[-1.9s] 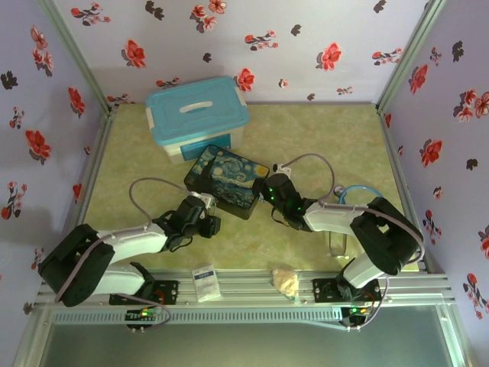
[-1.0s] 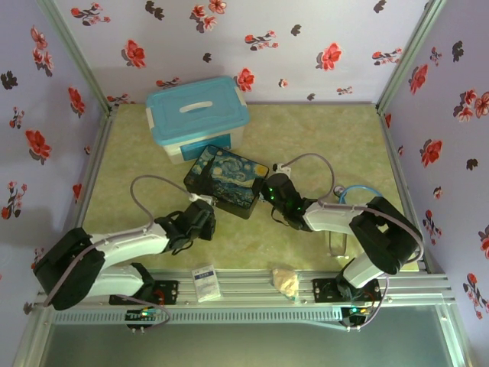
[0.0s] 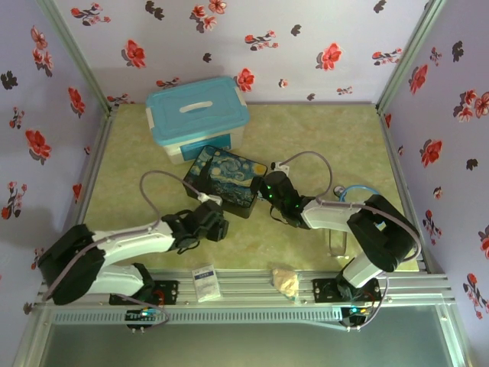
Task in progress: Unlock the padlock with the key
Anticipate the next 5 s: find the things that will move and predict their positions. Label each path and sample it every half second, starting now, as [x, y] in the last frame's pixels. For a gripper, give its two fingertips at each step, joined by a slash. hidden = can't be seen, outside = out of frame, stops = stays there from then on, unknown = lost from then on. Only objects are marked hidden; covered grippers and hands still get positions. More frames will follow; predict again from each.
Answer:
Starry Night tin box: [225, 181] [225, 181] [225, 181] [224, 182] [223, 182] [223, 182] [221, 184] [212, 183] stops
brass padlock: [212, 210] [212, 210] [212, 210] [212, 209] [212, 210] [211, 211] [208, 214] [207, 215] [209, 216] stops
small key: [213, 224] [208, 222] [209, 222] [211, 221] [210, 223] [209, 225] [207, 227] [207, 228] [206, 230] [199, 232] [199, 231]
robot's left gripper: [208, 221]/[223, 224] [204, 216]/[214, 216] [208, 216]/[218, 218] [215, 211]/[223, 213] [211, 220]/[217, 221] [207, 221]/[213, 221] [207, 223]/[213, 223] [204, 224]/[211, 223] [198, 227]/[210, 226] [195, 229]/[206, 229] [197, 225]/[207, 226]
robot's right gripper: [256, 181]/[264, 183] [256, 181]/[263, 183] [255, 182]/[263, 183] [255, 181]/[262, 182] [254, 180]/[261, 182] [255, 181]/[262, 183] [254, 191]/[265, 191] [226, 208]/[236, 206] [234, 198]/[245, 197] [236, 199]/[246, 198] [240, 202]/[249, 200]

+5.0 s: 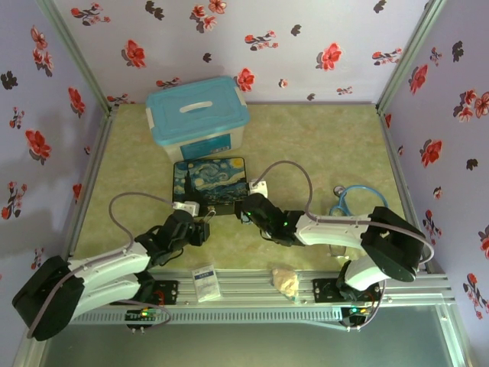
Starry Night tin box: [211, 187] [213, 185] [213, 177] stops
brass padlock: [206, 219] [209, 216] [213, 208] stops
small key: [199, 231] [203, 227] [208, 220] [208, 218] [207, 217] [206, 217] stops
robot's left gripper: [197, 225]/[207, 226] [199, 221]/[210, 223] [211, 223]/[213, 224] [205, 216]/[216, 216] [184, 195]/[199, 192] [181, 190]/[196, 187] [179, 185]/[194, 182] [174, 184]/[192, 179] [174, 180]/[192, 174] stops
robot's right gripper: [239, 202]/[249, 200] [244, 206]/[253, 205] [247, 207]/[256, 206] [241, 208]/[252, 207] [219, 208]/[229, 208] [212, 210]/[218, 210] [211, 211]/[214, 212] [213, 214]/[215, 214] [206, 214]/[216, 214] [213, 213]/[216, 213] [218, 215]/[224, 215]

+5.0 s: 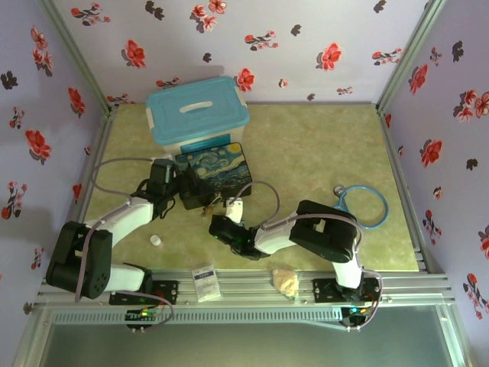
Starry Night tin box: [214, 176] [214, 175] [217, 174] [220, 174] [222, 172] [224, 171] [226, 170] stops
brass padlock: [212, 206] [212, 206] [223, 204] [234, 205] [235, 205] [233, 203] [231, 202] [230, 199] [229, 197] stops
small key: [203, 214] hidden hidden hidden hidden hidden hidden hidden hidden [218, 201] [218, 201]
robot's left gripper: [173, 180]/[191, 174] [173, 180]/[191, 174] [173, 180]/[191, 175] [175, 178]/[193, 173] [179, 175]/[195, 171] [180, 174]/[197, 169] [191, 175]/[202, 171] [193, 171]/[199, 169] [191, 170]/[198, 168] [188, 171]/[198, 168] [186, 171]/[201, 167]
robot's right gripper: [218, 215]/[225, 215] [203, 208]/[216, 207] [219, 209]/[224, 209] [235, 215]/[239, 215] [242, 213]/[243, 213] [233, 214]/[234, 214] [226, 209]/[226, 209] [219, 200]/[219, 200] [230, 192]/[230, 192] [255, 193]/[260, 195] [234, 196]/[242, 198]

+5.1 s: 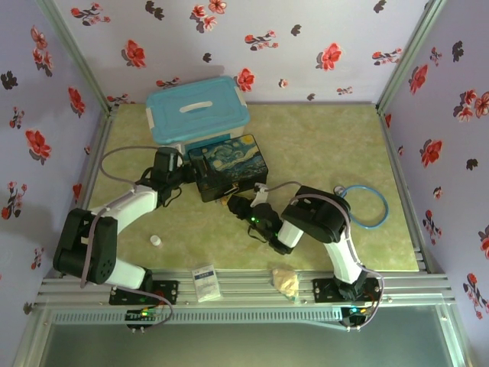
brass padlock: [228, 196] [228, 195] [228, 195] [228, 195] [228, 195] [228, 195] [230, 194] [236, 191] [243, 187] stops
small key: [218, 201] hidden hidden hidden hidden hidden hidden hidden [232, 194] stops
robot's right gripper: [230, 195]/[237, 197] [222, 201]/[234, 201] [222, 206]/[233, 203] [229, 201]/[229, 201] [233, 200]/[243, 199] [218, 205]/[233, 200] [222, 198]/[232, 197] [238, 195]/[248, 195] [262, 190]/[274, 191] [264, 182]/[277, 186] [252, 182]/[261, 185]

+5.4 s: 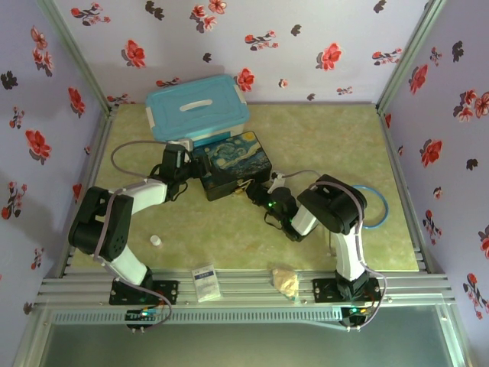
Starry Night tin box: [232, 165] [232, 165] [233, 165] [234, 165] [234, 165] [236, 164] [241, 163] stops
brass padlock: [243, 187] [243, 187] [245, 186] [245, 186] [246, 186] [247, 185] [252, 183] stops
small key: [234, 195] [234, 195] [235, 195] [236, 194] [236, 194] hidden hidden [245, 189] stops
robot's left gripper: [193, 163]/[206, 161] [193, 163]/[206, 161] [193, 164]/[206, 161] [193, 163]/[206, 161] [188, 173]/[208, 169] [198, 168]/[214, 166] [203, 164]/[216, 163] stops
robot's right gripper: [248, 183]/[253, 184] [252, 181]/[253, 181] [259, 184]/[259, 184] [261, 183]/[266, 187] [237, 196]/[253, 193] [233, 198]/[248, 194] [250, 190]/[258, 190] [267, 184]/[278, 186] [263, 175]/[275, 180] [257, 173]/[265, 178] [254, 172]/[259, 175]

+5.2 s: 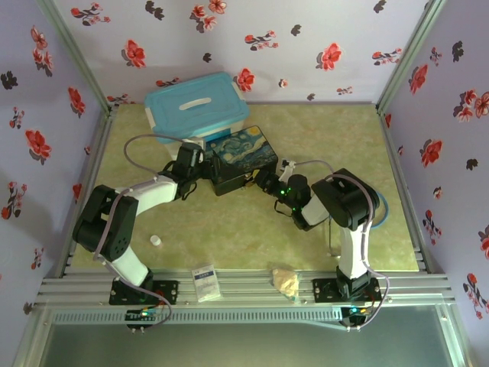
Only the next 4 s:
brass padlock: [252, 180] [249, 185] [258, 187] [265, 193] [278, 204] [289, 228] [285, 227] stops
small key: [244, 187] [241, 192] [247, 190] [256, 197] [272, 211] [285, 238] [281, 237] stops
robot's left gripper: [201, 164]/[215, 164] [201, 164]/[215, 164] [203, 165]/[217, 164] [202, 165]/[216, 165] [196, 172]/[214, 171] [191, 167]/[212, 166] [198, 187]/[222, 188] [202, 205]/[226, 207] [184, 201]/[206, 197]
robot's right gripper: [254, 172]/[258, 174] [257, 174]/[258, 174] [269, 178]/[269, 178] [274, 181]/[274, 181] [286, 192]/[286, 192] [295, 214]/[295, 214] [287, 212]/[291, 212] [285, 202]/[296, 204] [296, 189]/[316, 194]

